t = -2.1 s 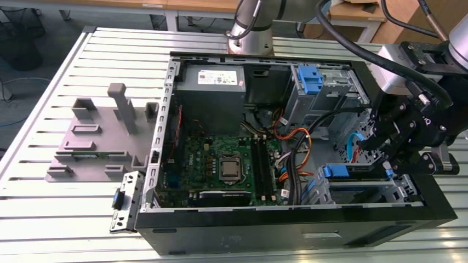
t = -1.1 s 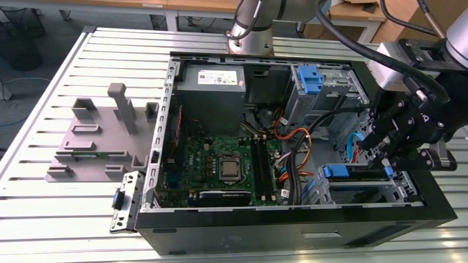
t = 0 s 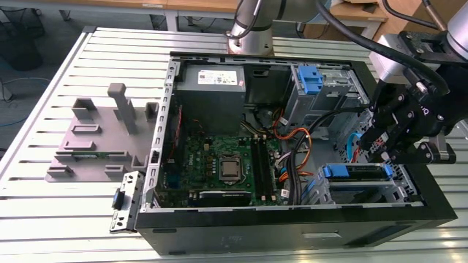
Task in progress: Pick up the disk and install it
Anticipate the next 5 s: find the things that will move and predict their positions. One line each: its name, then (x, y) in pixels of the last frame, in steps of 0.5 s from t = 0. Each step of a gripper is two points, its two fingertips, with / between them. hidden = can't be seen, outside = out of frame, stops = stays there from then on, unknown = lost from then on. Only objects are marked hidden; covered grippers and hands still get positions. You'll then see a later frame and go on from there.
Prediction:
black robot gripper: (361, 139)/(369, 159) (360, 137)/(368, 158) (360, 135)/(367, 156) (360, 135)/(366, 156) (359, 137)/(366, 158) (358, 140)/(365, 160) (359, 142)/(364, 159) (359, 144)/(364, 157) (359, 146)/(363, 156) stops

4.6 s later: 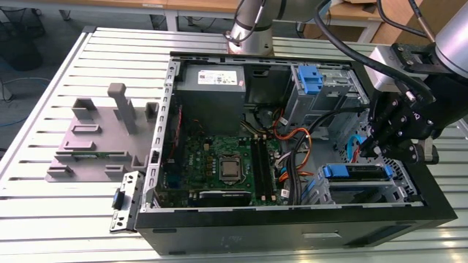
black robot gripper: (360, 148)/(362, 154) (360, 150)/(362, 156) (361, 151)/(363, 157) (361, 152)/(363, 158) (361, 153)/(363, 160) (361, 154)/(363, 161) (360, 155)/(363, 162) stops

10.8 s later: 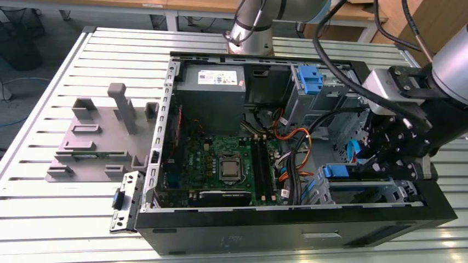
black robot gripper: (357, 154)/(361, 169) (362, 151)/(366, 166) (364, 150)/(368, 164) (364, 150)/(369, 164) (364, 150)/(369, 164) (365, 150)/(369, 164) (366, 149)/(371, 164) stops

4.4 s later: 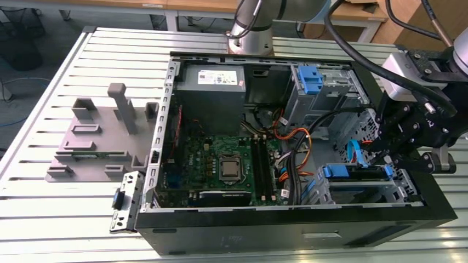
black robot gripper: (369, 148)/(373, 162) (369, 148)/(373, 162) (369, 148)/(373, 162) (369, 146)/(374, 161) (370, 145)/(374, 160) (370, 144)/(374, 159) (369, 142)/(374, 156) (371, 141)/(375, 155) (372, 140)/(376, 154) stops

